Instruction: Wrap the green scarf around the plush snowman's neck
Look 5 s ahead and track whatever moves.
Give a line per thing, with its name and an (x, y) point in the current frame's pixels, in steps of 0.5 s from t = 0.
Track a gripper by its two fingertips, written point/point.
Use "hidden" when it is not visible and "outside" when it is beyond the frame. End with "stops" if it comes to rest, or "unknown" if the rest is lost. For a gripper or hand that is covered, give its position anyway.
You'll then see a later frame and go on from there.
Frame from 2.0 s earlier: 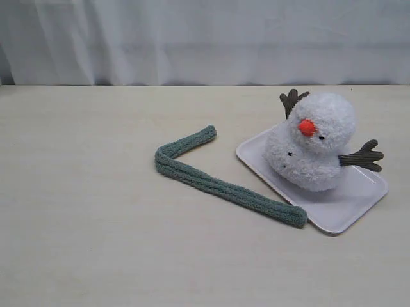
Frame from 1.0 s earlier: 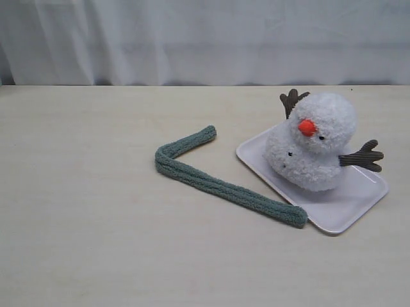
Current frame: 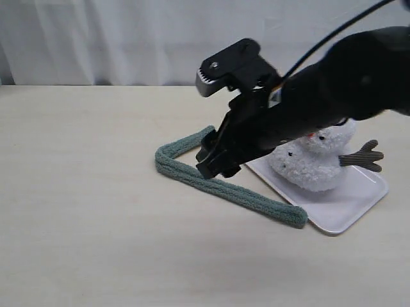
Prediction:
green scarf: (221, 179) (221, 179) (221, 179) (221, 180) (218, 165) (212, 140) (269, 106) (324, 112) (318, 117) (324, 136) (322, 140)
robot's right gripper: (204, 159)/(236, 134) (179, 172)/(203, 148) (181, 190)/(201, 165) (186, 184)/(202, 161) (200, 182)/(201, 180) (185, 129)/(187, 127) (271, 62)/(274, 59) (339, 59)/(342, 57) (339, 70)/(342, 68) (352, 107)/(354, 105) (356, 114)/(359, 112)

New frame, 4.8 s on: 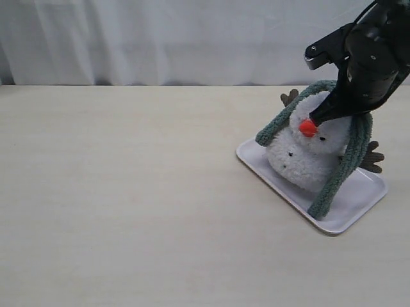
green scarf: (325, 139) (319, 143) (322, 144) (322, 144) (320, 144) (324, 135) (324, 129) (321, 133) (319, 137) stops
robot's right gripper: (354, 111)/(356, 110) (344, 121)/(368, 109) (361, 105)/(397, 89) (374, 109)/(382, 109) (346, 125)/(368, 126) (356, 118)/(359, 118) (360, 91)/(362, 91) (345, 114)/(357, 115) (360, 104)/(390, 102) (379, 112)/(382, 112) (358, 130)/(360, 130)

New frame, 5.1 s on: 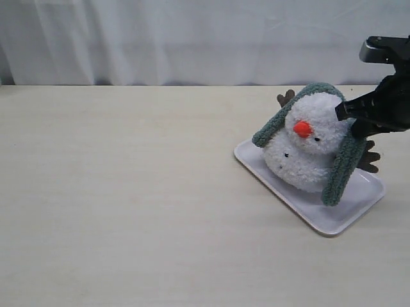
green scarf: (319, 137) (320, 144) (318, 144) (318, 144) (318, 144) (317, 142) (312, 141) (308, 140) (302, 133) (307, 143) (309, 148)
robot's right gripper: (356, 133)/(358, 133) (350, 149)/(352, 149) (357, 134)/(360, 134) (336, 181)/(360, 179) (339, 190)/(364, 188) (327, 187)/(351, 187) (322, 183)/(325, 183) (307, 183)/(309, 183) (285, 163)/(308, 167) (280, 181)/(301, 189) (278, 135)/(287, 138)

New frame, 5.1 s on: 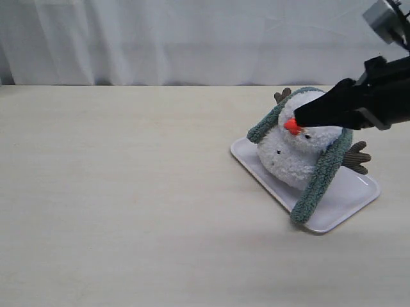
green scarf: (309, 148) (309, 148) (309, 148) (307, 151) (307, 152) (310, 149) (310, 147) (310, 148) (310, 148) (308, 146) (303, 143)
white plush snowman: (305, 140) (305, 140) (305, 140) (303, 143) (302, 144) (305, 142) (305, 140) (306, 140) (306, 140) (303, 138) (299, 135)
white rectangular tray: (305, 175) (305, 175) (305, 175) (305, 175) (305, 175) (305, 175) (305, 175) (305, 175) (305, 175) (303, 172) (299, 167)
robot's right gripper: (294, 120)/(300, 120) (387, 46)/(390, 46) (320, 105)/(358, 104) (304, 109)/(335, 103) (300, 125)/(322, 110) (301, 122)/(315, 96) (304, 87)/(328, 67) outside (388, 171)/(406, 183) (370, 181)/(388, 193) (369, 183)/(375, 186)

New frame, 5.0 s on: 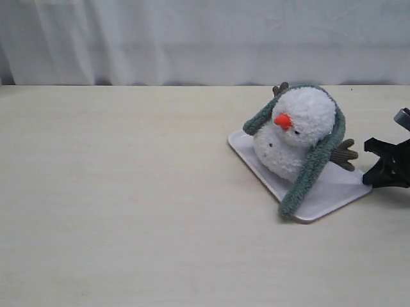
green scarf: (302, 143) (281, 141) (292, 152) stops
white plush snowman: (299, 134) (278, 132) (291, 147) stops
white rectangular tray: (299, 167) (277, 169) (284, 180) stops
robot's left gripper: outside outside outside outside outside outside outside (88, 74)/(88, 74) (182, 93)/(186, 97) (223, 118)/(239, 138) (252, 131)/(267, 151)
robot's right gripper: (368, 183)/(373, 186) (347, 171)/(350, 172) (344, 161)/(347, 159) (332, 147)/(338, 143) (365, 119)/(373, 115) (342, 63)/(351, 62) (312, 45)/(316, 45) (313, 49)/(315, 49) (313, 48)/(315, 47) (315, 75)/(318, 75) (312, 86)/(314, 86)

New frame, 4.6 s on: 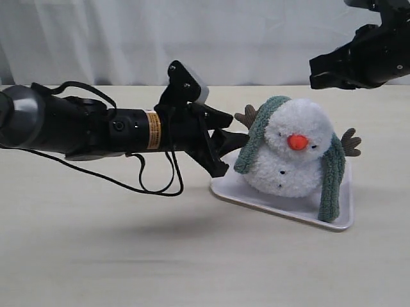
green scarf: (293, 152) (294, 153) (296, 153) (294, 155) (292, 157) (290, 160) stops
robot's left gripper: (229, 120)/(244, 140) (248, 130)/(264, 150) (246, 130)/(262, 147) (237, 143)/(237, 143) (239, 164)/(240, 165) (246, 169)/(246, 170) (239, 171)/(240, 171) (239, 168)/(242, 174) (217, 144)/(233, 175) (219, 137)/(220, 139) (218, 99)/(218, 99)
robot's right gripper: (314, 81)/(316, 81) (312, 87)/(314, 87) (311, 89)/(313, 89) (311, 89)/(313, 89) (311, 90)/(313, 90) (311, 91)/(313, 91) (310, 92)/(312, 92) (310, 93)/(312, 93) (312, 95)/(313, 95) (331, 88)/(340, 87) (358, 132)/(392, 130)

